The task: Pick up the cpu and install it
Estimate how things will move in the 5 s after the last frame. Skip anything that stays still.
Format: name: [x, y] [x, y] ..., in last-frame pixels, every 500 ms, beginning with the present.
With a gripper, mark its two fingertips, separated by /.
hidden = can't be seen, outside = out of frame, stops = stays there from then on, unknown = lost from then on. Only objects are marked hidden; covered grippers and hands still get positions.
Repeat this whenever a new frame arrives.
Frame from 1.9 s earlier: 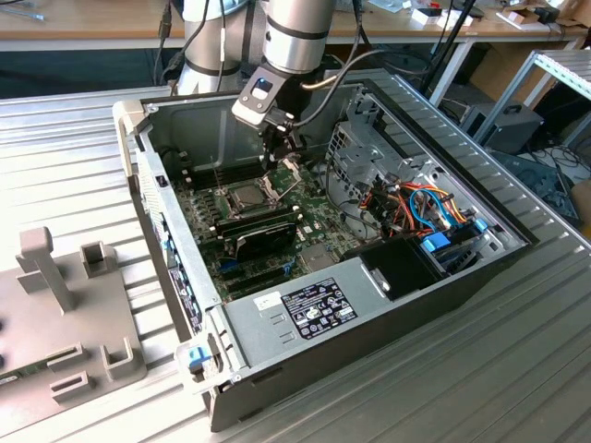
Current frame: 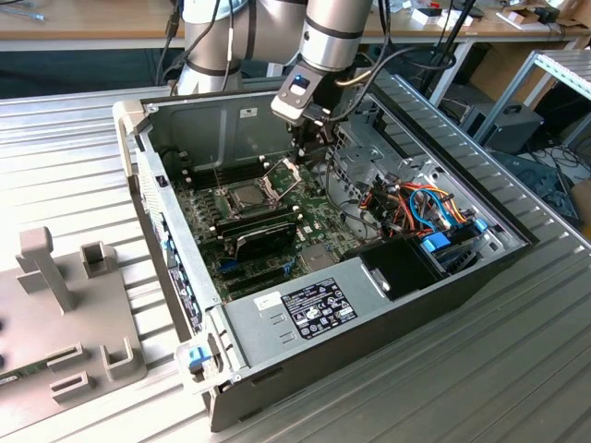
silver CPU socket retention frame: [282, 179] [282, 179] [282, 179] [282, 179] [281, 179] [280, 178] [276, 179] [270, 180] [265, 184] [259, 188] [253, 192]
gripper: [298, 160]/[298, 160] [305, 160]/[305, 159] [306, 163]/[306, 163] [305, 167]/[305, 167] [305, 167]/[305, 167] [302, 168]/[302, 168] [294, 170]/[294, 170] [283, 173]/[283, 172] [272, 175]/[272, 175] [270, 175]/[270, 175] [266, 177]/[266, 176]

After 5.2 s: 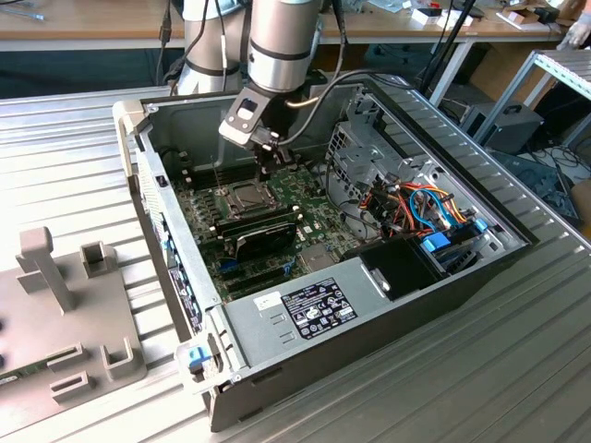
gripper: [263, 178]/[263, 177] [250, 182]/[250, 182] [242, 187]/[242, 187] [235, 193]/[235, 193] [234, 194]/[234, 194] [233, 194]/[233, 194] [232, 195]/[232, 195] [232, 195]/[232, 195] [232, 199]/[232, 198] stops

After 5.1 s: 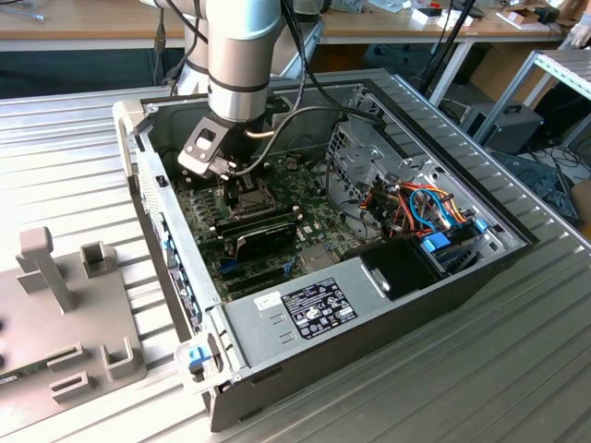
gripper: [232, 201]/[232, 201] [232, 201]/[232, 201] [232, 199]/[232, 199] [233, 195]/[233, 195] [233, 190]/[233, 190] [233, 189]/[233, 189] [233, 189]/[232, 189] [228, 190]/[228, 190] [226, 191]/[226, 191] [230, 190]/[230, 190] [241, 187]/[241, 187]

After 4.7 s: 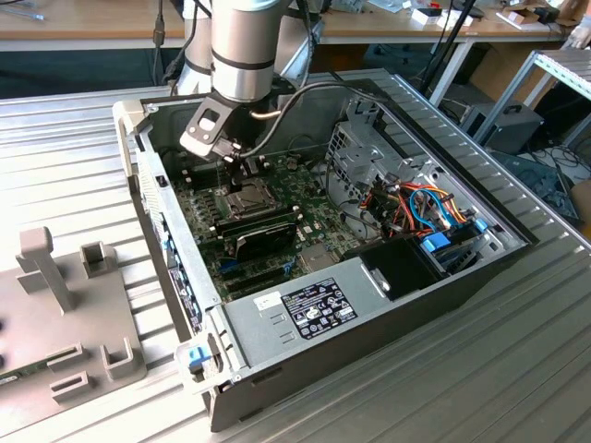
gripper: [234, 189]/[234, 189] [244, 186]/[244, 186] [248, 186]/[248, 186] [248, 186]/[248, 185] [248, 186]/[248, 185] [248, 186]/[248, 185] [246, 186]/[245, 186] [239, 188]/[239, 188] [230, 190]/[230, 190] [226, 191]/[225, 191] [223, 191]/[223, 190]

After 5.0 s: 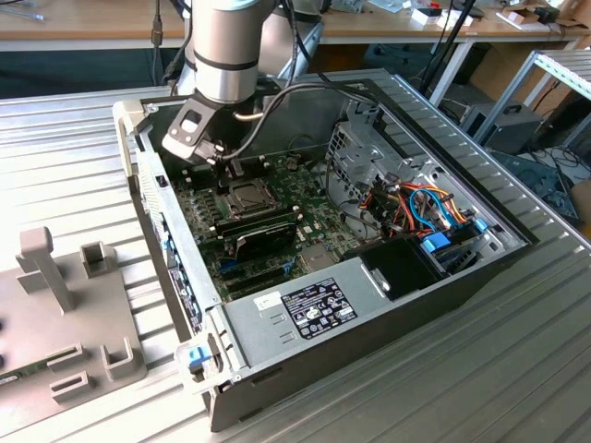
gripper: [223, 191]/[223, 190] [218, 188]/[218, 188] [214, 184]/[214, 184] [213, 183]/[213, 183] [211, 180]/[211, 180] [210, 180]/[210, 180] [209, 178]/[209, 178] [209, 178]/[209, 178] [212, 178]/[212, 178] [216, 177]/[216, 177] [222, 176]/[222, 176]

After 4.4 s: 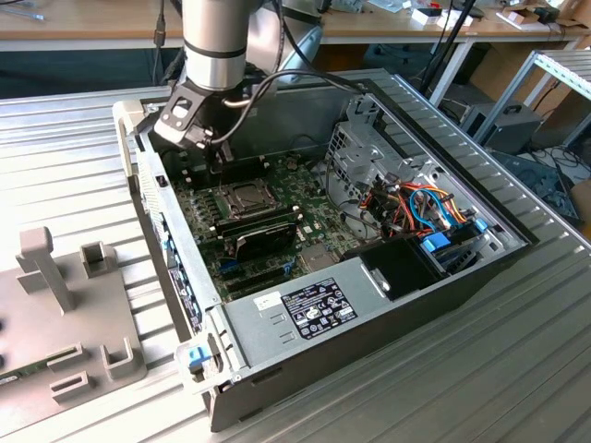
thin metal socket lever: [220, 174] [223, 174] [226, 175] [229, 176] stops
gripper: [215, 178]/[215, 177] [222, 176]/[222, 176] [225, 176]/[225, 176] [232, 175]/[232, 175] [234, 175]/[234, 174] [234, 175]/[234, 174] [234, 174]/[234, 174] [229, 176]/[228, 176] stops

